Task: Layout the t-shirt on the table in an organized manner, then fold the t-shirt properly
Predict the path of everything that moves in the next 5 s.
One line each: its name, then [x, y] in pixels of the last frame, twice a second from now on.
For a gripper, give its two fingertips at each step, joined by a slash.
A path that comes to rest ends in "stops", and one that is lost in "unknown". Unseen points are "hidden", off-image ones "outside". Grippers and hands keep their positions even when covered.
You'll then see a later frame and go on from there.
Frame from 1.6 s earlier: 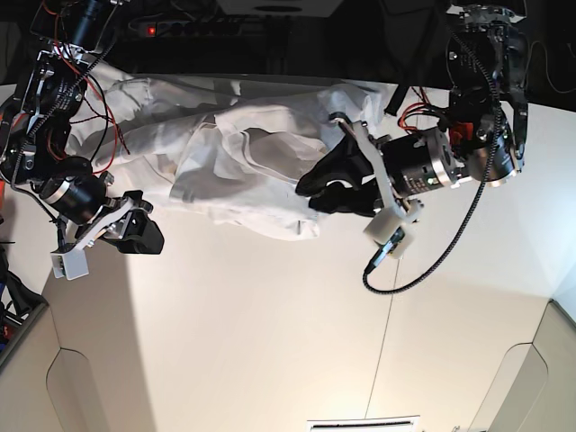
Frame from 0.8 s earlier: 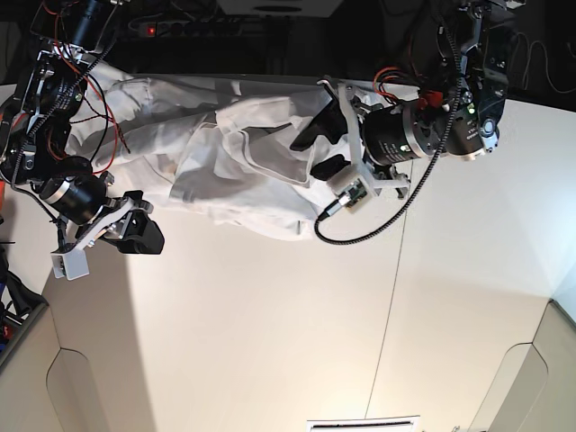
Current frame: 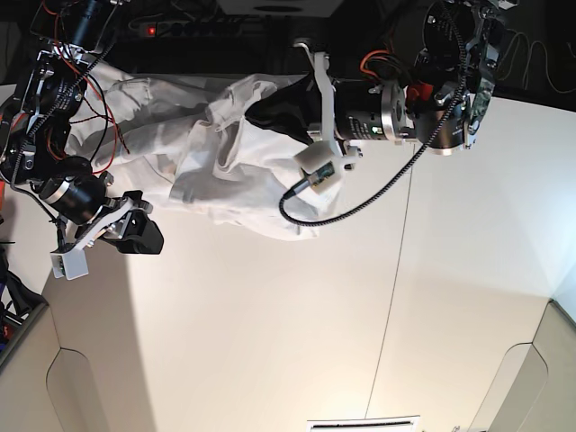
white t-shirt: [220, 152] [222, 150] [223, 149] [224, 150] [227, 154] [229, 157] [229, 157] [230, 159] [231, 159] [234, 163] [244, 167]
robot's left gripper: [253, 112]/[252, 109] [228, 98]/[218, 71] [235, 155]/[223, 128] [284, 180]/[270, 161] [294, 191]/[279, 173] [294, 191]/[279, 173] [293, 194]/[278, 176] [293, 195]/[278, 177] [293, 195]/[278, 177] [294, 196]/[279, 178] [296, 201]/[280, 184]
robot's right gripper: [156, 248]/[140, 247] [156, 248]/[140, 247] [156, 248]/[140, 247] [155, 249]/[140, 248] [87, 245]/[63, 242] [24, 228]/[4, 221] [71, 162]/[58, 152] [84, 156]/[70, 147] [107, 159]/[93, 151] [113, 152]/[113, 152] [142, 189]/[141, 189]

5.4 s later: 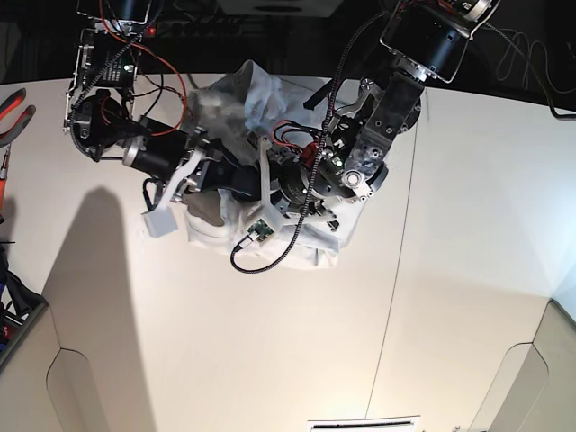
white t-shirt: [279, 171] [311, 184] [316, 185] [326, 185] [337, 184] [337, 185] [337, 186] [341, 188] [349, 190] stops
robot's left gripper: [264, 201]/[247, 184] [308, 257]/[289, 240] [395, 270]/[375, 257] [402, 189]/[400, 188] [386, 188]/[384, 187] [419, 219]/[417, 218] [438, 230]/[436, 229] [434, 231]/[433, 230] [433, 231]/[431, 231] [433, 232]/[431, 231] [433, 245]/[431, 244]
robot's right gripper: [259, 193]/[258, 193] [282, 208]/[281, 208] [278, 196]/[277, 197] [338, 206]/[336, 207] [357, 230]/[355, 231] [352, 227]/[350, 228] [377, 210]/[375, 212] [415, 220]/[399, 233] [436, 237]/[419, 253] [434, 199]/[408, 222] [445, 199]/[421, 228]

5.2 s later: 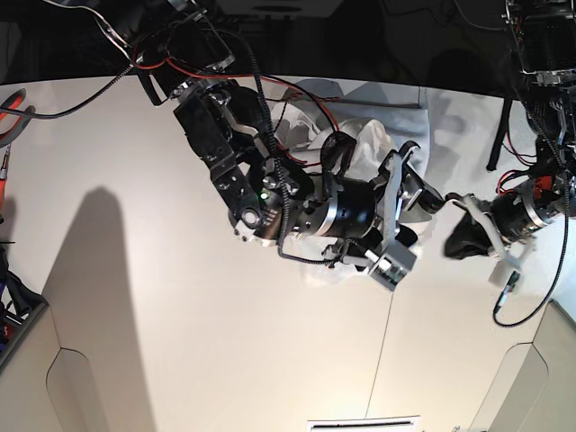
white t-shirt: [353, 191] [353, 191] [353, 191] [357, 189] [361, 188] [362, 191] [362, 191] [362, 190] [364, 192] [341, 212] [215, 275]
robot's left gripper: [444, 247]/[443, 246] [493, 270]/[491, 270] [428, 289]/[427, 288] [320, 237]/[319, 236] [387, 232]/[386, 231] [379, 259]/[377, 258] [380, 319]/[378, 318] [435, 346]/[433, 345] [463, 340]/[461, 340] [462, 329]/[460, 329] [459, 331]/[457, 331]
robot's right gripper: [445, 203]/[421, 234] [362, 309]/[362, 309] [314, 246]/[314, 246] [315, 196]/[315, 196] [321, 161]/[321, 161] [331, 150]/[331, 150] [331, 205]/[330, 205] [343, 269]/[343, 269] [361, 183]/[361, 184] [341, 198]/[341, 198] [193, 254]/[193, 254]

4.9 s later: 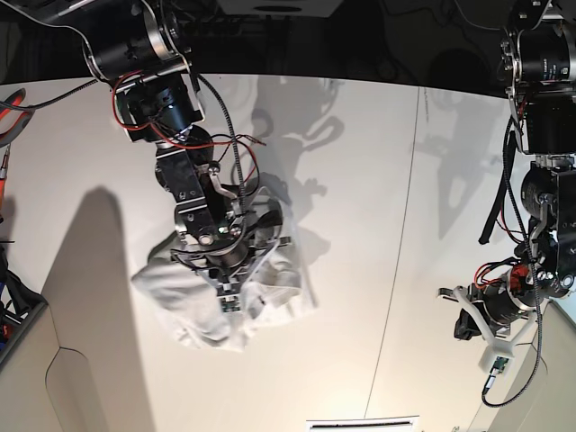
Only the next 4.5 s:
white t-shirt: [229, 276] [160, 268] [129, 259] [125, 254] stops
robot's left gripper: [458, 331]/[456, 330] [441, 328]/[439, 328] [429, 321]/[427, 321] [430, 322]/[428, 322] [431, 252]/[430, 252] [534, 171]/[533, 171] [515, 53]/[513, 52] outside [359, 3]/[357, 2] [374, 34]/[372, 34]
robot's right gripper: [221, 253]/[221, 253] [138, 239]/[138, 238] [131, 259]/[131, 259] [106, 345]/[106, 345] [92, 254]/[91, 254] [91, 141]/[90, 141] [107, 78]/[106, 78] outside outside [225, 30]/[224, 30]

